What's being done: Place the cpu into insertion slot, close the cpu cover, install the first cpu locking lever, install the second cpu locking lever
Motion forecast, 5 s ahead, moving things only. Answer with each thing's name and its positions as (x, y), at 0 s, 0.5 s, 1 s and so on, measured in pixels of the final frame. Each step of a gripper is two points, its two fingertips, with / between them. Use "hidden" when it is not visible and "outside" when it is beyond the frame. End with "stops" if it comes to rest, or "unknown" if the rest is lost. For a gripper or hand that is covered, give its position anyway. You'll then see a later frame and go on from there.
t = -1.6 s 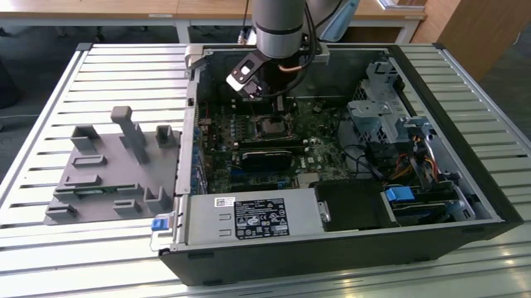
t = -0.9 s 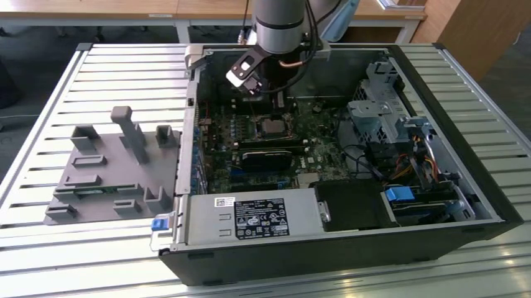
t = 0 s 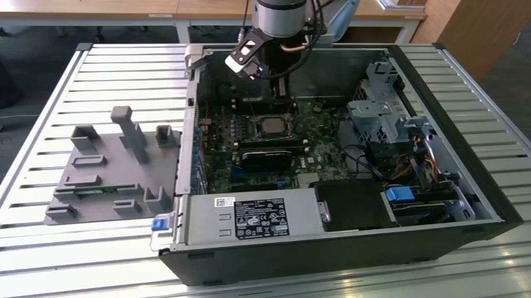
gripper: (277, 114)/(277, 114) (277, 108)/(277, 107) (277, 107)/(277, 107) (279, 107)/(279, 107) (284, 107)/(284, 107) (289, 107)/(289, 106) (294, 107)/(294, 106) (296, 106)/(296, 106) (299, 106)/(299, 106) (301, 106)/(301, 106) (304, 106)/(304, 106)

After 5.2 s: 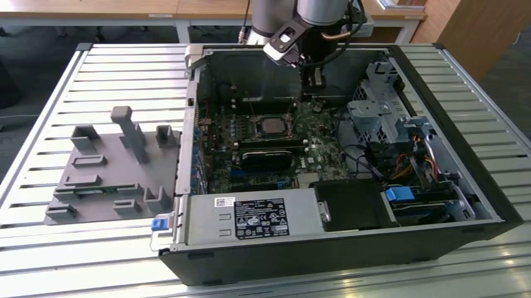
metal CPU socket cover: (300, 117) (300, 117) (300, 117) (300, 117) (298, 116) (297, 116) (296, 115) (293, 116) (288, 118) (282, 121) (276, 123)
gripper: (304, 107)/(304, 106) (306, 107)/(306, 107) (306, 109)/(306, 109) (305, 111)/(305, 110) (305, 111)/(305, 111) (303, 112)/(303, 112) (302, 112)/(302, 112) (301, 112)/(301, 112) (298, 113)/(298, 113) (294, 114)/(294, 113) (291, 115)/(291, 115)

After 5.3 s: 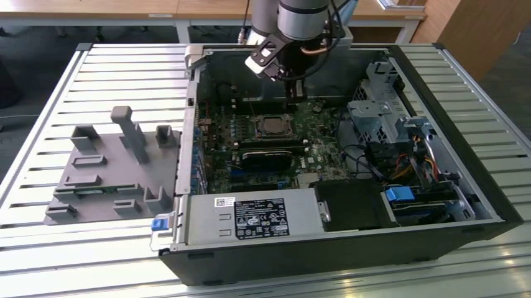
gripper: (288, 115)/(288, 115) (284, 115)/(284, 115) (282, 116)/(282, 115) (280, 116)/(280, 116) (278, 116)/(278, 116) (277, 116)/(277, 116) (277, 115)/(277, 115) (278, 112)/(278, 111) (278, 107)/(278, 106) (279, 101)/(279, 101) (280, 96)/(279, 96)

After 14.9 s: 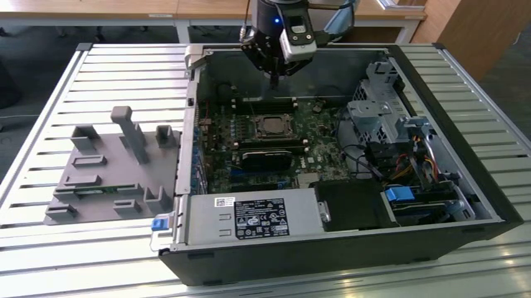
gripper: (273, 95)/(273, 95) (272, 95)/(272, 95) (272, 96)/(272, 96) (270, 97)/(270, 97) (270, 98)/(270, 98) (269, 99)/(269, 99) (265, 100)/(265, 100) (264, 101)/(264, 101) (261, 103)/(260, 103) (257, 102)/(257, 102) (251, 103)/(251, 103)

